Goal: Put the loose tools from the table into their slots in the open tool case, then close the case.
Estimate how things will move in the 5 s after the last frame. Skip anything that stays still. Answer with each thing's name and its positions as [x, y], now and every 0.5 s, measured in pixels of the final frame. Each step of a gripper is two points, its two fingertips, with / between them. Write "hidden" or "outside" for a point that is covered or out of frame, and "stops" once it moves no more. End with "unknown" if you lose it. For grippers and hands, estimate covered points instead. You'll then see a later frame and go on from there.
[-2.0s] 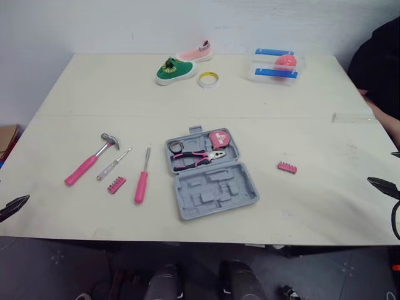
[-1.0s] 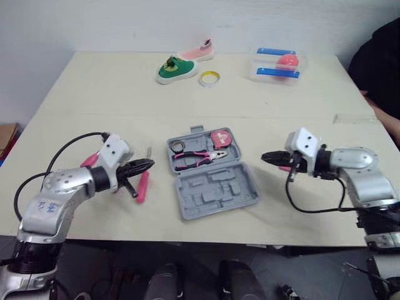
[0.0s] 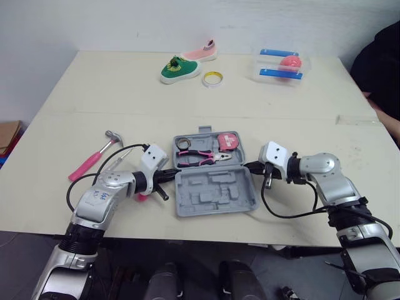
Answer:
grey tool case: [213, 174] [215, 177] [217, 178] [219, 179] [213, 179] [215, 179] [216, 179] [216, 179] [216, 179] [223, 179] [224, 179]
clear tester screwdriver: [117, 163] [118, 162] [119, 162] [119, 162] [112, 166] [116, 164] [117, 163] [116, 163] [116, 161] [167, 142] [216, 171]
pink-handled hammer: [96, 156] [97, 156] [98, 155] [99, 155] [91, 159] [95, 157] [96, 156] [96, 156] [96, 156] [104, 152] [105, 152]
left gripper: [179, 170]/[180, 171] [182, 170]/[184, 171] [137, 161]/[141, 166] [39, 185]/[42, 189] [29, 184]/[31, 186] [66, 171]/[86, 177] [91, 163]/[111, 171] [112, 156]/[126, 165] [115, 161]/[118, 164] [164, 142]/[168, 147] [210, 169]/[212, 175]
right gripper: [244, 164]/[244, 166] [247, 170]/[247, 172] [291, 165]/[284, 179] [380, 173]/[367, 195] [366, 169]/[347, 188] [304, 157]/[290, 187] [281, 153]/[270, 189] [269, 151]/[260, 190] [270, 144]/[259, 182] [288, 151]/[276, 185] [291, 166]/[283, 199]

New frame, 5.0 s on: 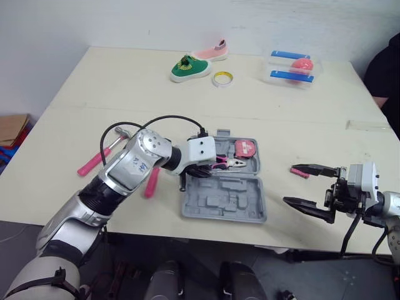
clear tester screwdriver: [216, 171] [222, 178] [221, 179] [218, 177] [218, 176] [218, 176] [219, 176] [218, 176] [218, 178] [216, 179] [212, 179]
left gripper: [210, 169]/[212, 175] [216, 175]/[217, 179] [216, 177]/[217, 181] [213, 175]/[214, 180] [215, 174]/[215, 181] [223, 165]/[222, 172] [227, 157]/[227, 161] [222, 171]/[223, 174] [220, 179]/[221, 182] [176, 178]/[182, 184] [103, 172]/[119, 182]
right gripper: [291, 166]/[283, 199] [291, 167]/[281, 200] [290, 167]/[279, 200] [289, 167]/[278, 200] [289, 167]/[278, 200] [289, 168]/[278, 201] [289, 169]/[278, 202] [290, 169]/[279, 201] [291, 169]/[280, 201] [309, 171]/[295, 201] [338, 174]/[320, 202]

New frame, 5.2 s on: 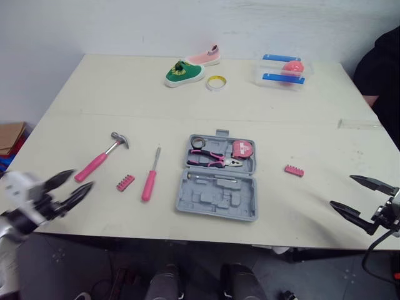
pink-handled hammer: [102, 157] [99, 158] [97, 159] [96, 158] [100, 160] [151, 166] [216, 174] [218, 187] stops
left gripper: [74, 170]/[94, 182] [46, 178]/[53, 184] [55, 167]/[68, 175] [80, 157]/[99, 168] [92, 160]/[104, 168] [143, 164]/[147, 173] [207, 167]/[207, 180] [211, 180]/[212, 191] [214, 177]/[214, 191] [224, 173]/[222, 182] [227, 176]/[226, 180]
right gripper: [349, 176]/[330, 202] [360, 180]/[338, 204] [324, 166]/[306, 196] [285, 158]/[273, 194] [278, 157]/[266, 194] [289, 164]/[278, 198] [304, 176]/[294, 208] [305, 180]/[293, 213] [305, 176]/[291, 209] stops

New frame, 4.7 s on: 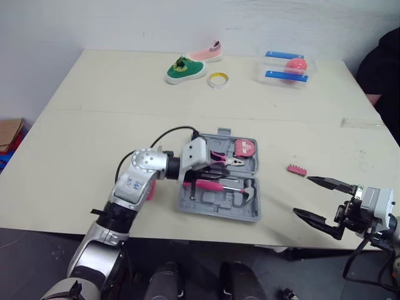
pink bit holder: hidden hidden [131, 184] [131, 187] [127, 186] [123, 185] [122, 186] [120, 186] [120, 185] stops
left gripper: [229, 171]/[226, 176] [226, 180]/[226, 183] [225, 188]/[226, 191] [194, 182]/[199, 188] [116, 157]/[134, 170] [58, 142]/[84, 160] [76, 162]/[99, 179] [96, 179]/[116, 195] [107, 179]/[126, 193] [112, 178]/[128, 189] [119, 184]/[124, 190]
right gripper: [307, 178]/[293, 209] [307, 177]/[293, 209] [307, 178]/[292, 210] [318, 178]/[302, 208] [348, 173]/[327, 201] [367, 168]/[343, 194] [343, 160]/[323, 189] [317, 154]/[299, 187] [277, 163]/[266, 201] [271, 158]/[260, 196] [269, 156]/[258, 193]

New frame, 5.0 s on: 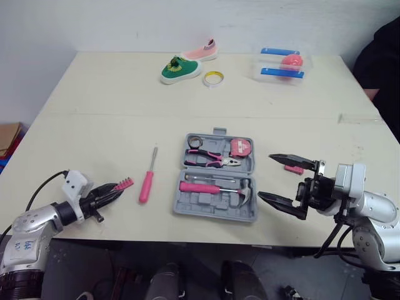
pink bit holder: [123, 184] [121, 191] [127, 187] [126, 189] [128, 187] [140, 180] [157, 171] [186, 180] [187, 191] [189, 195] [191, 195]
left gripper: [119, 184]/[124, 190] [112, 190]/[123, 201] [116, 185]/[124, 197] [119, 188]/[126, 201] [124, 183]/[132, 195] [137, 176]/[144, 187] [155, 166]/[159, 178] [186, 174]/[186, 186] [185, 185]/[186, 196] [186, 190]/[187, 199] [188, 190]/[190, 197]
right gripper: [269, 156]/[258, 193] [258, 141]/[245, 181] [256, 133]/[243, 171] [262, 148]/[249, 185] [267, 159]/[257, 196] [275, 167]/[266, 203] [285, 172]/[277, 207] [280, 173]/[275, 211] [274, 174]/[270, 213] [271, 174]/[266, 212] [270, 173]/[265, 209]

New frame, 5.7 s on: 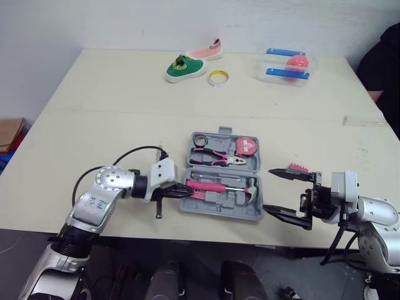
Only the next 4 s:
grey tool case: [223, 176] [223, 176] [223, 177] [220, 177] [218, 177] [216, 176] stops
clear tester screwdriver: [215, 177] [215, 177] [214, 178] [212, 179] [210, 179] [208, 178] stops
pink-handled hammer: [223, 188] [223, 188] [222, 189] [220, 189] [218, 189] [215, 189] stops
pink bit holder: [195, 194] [196, 195] [196, 196] [193, 197] [192, 197] [190, 197] [188, 197] stops
pink bit holder: [298, 169] [298, 169] [297, 170] [294, 169] [292, 168] [289, 167] [287, 166] stops
left gripper: [192, 189]/[193, 193] [196, 190]/[196, 193] [173, 179]/[178, 185] [78, 163]/[102, 179] [78, 160]/[103, 176] [158, 151]/[170, 182] [189, 165]/[192, 202] [187, 171]/[191, 209] [186, 178]/[189, 217]
right gripper: [268, 171]/[262, 206] [269, 166]/[261, 201] [299, 161]/[284, 191] [382, 186]/[354, 202] [383, 190]/[357, 205] [311, 164]/[298, 184] [296, 162]/[287, 182] [289, 162]/[280, 179] [285, 162]/[280, 174]

